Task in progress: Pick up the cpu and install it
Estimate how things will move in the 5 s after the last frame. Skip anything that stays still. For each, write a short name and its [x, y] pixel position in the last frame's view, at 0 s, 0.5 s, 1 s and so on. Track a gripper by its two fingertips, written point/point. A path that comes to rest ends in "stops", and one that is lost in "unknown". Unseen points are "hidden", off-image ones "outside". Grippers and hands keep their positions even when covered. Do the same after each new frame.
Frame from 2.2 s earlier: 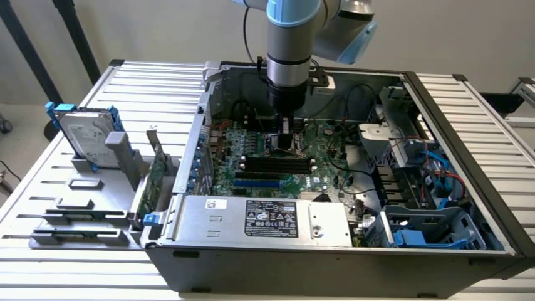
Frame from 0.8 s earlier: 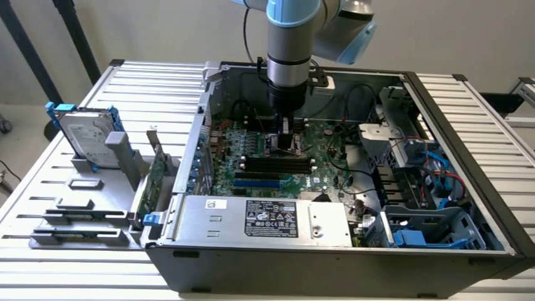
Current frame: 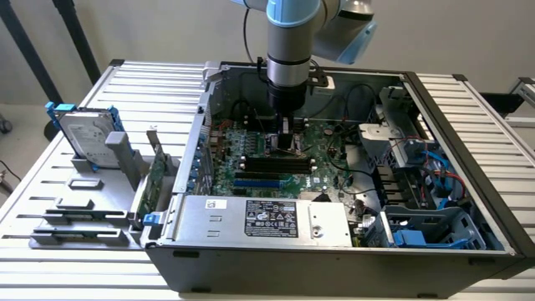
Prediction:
gripper: [283, 154]/[282, 140] [283, 155]/[282, 139] [283, 154]/[282, 138] [283, 151]/[282, 136] [284, 147]/[283, 131] [280, 145]/[280, 129] [273, 142]/[273, 132] [268, 137]/[268, 135] stops

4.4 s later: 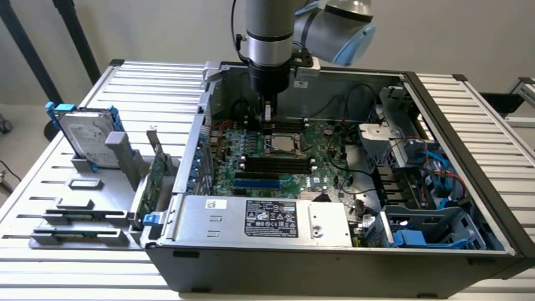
gripper: [268, 135]/[268, 135] [268, 135]/[268, 135] [268, 135]/[268, 135] [276, 134]/[276, 133] [287, 131]/[287, 131] [297, 127]/[297, 126] [309, 122]/[309, 122] [320, 120]/[320, 120] [330, 120]/[330, 120] [336, 123]/[336, 122] [335, 127]/[335, 127]

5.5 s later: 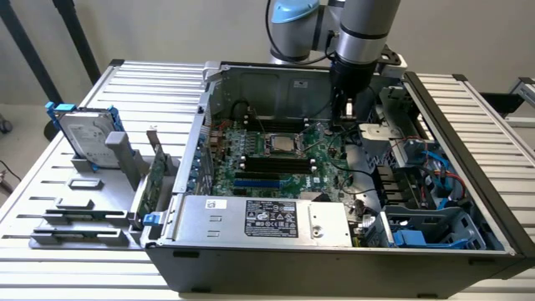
metal CPU socket retention plate: [304, 136] [304, 136] [304, 136] [304, 136] [303, 136] [301, 135] [298, 134] [290, 136] [286, 139] stops
gripper: [334, 131]/[334, 131] [333, 134]/[333, 134] [329, 135]/[329, 134] [324, 135]/[324, 134] [320, 135]/[320, 134] [316, 135]/[316, 134] [311, 134]/[311, 134] [304, 134]/[304, 134] [298, 133]/[298, 133] [291, 133]/[291, 133] [283, 133]/[283, 133]

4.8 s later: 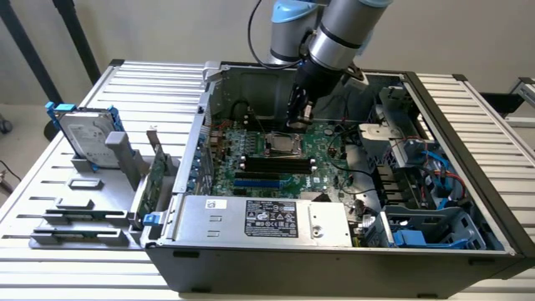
gripper: [287, 133]/[287, 132] [278, 134]/[278, 133] [273, 135]/[273, 135] [269, 137]/[269, 137] [268, 136]/[268, 136] [269, 139]/[269, 139] [269, 142]/[269, 142] [269, 144]/[269, 144] [269, 144]/[269, 144] [267, 140]/[267, 140] [262, 138]/[262, 138]

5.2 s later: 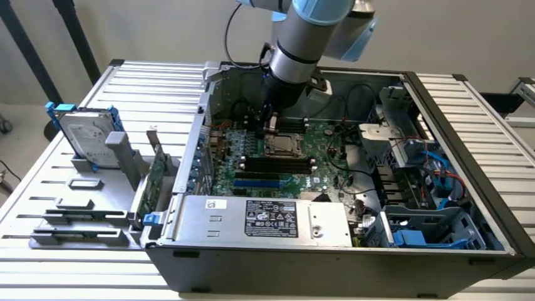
gripper: [260, 139]/[260, 139] [255, 138]/[255, 138] [252, 135]/[252, 135] [251, 132]/[251, 131] [250, 129]/[250, 128] [248, 127]/[248, 127] stops

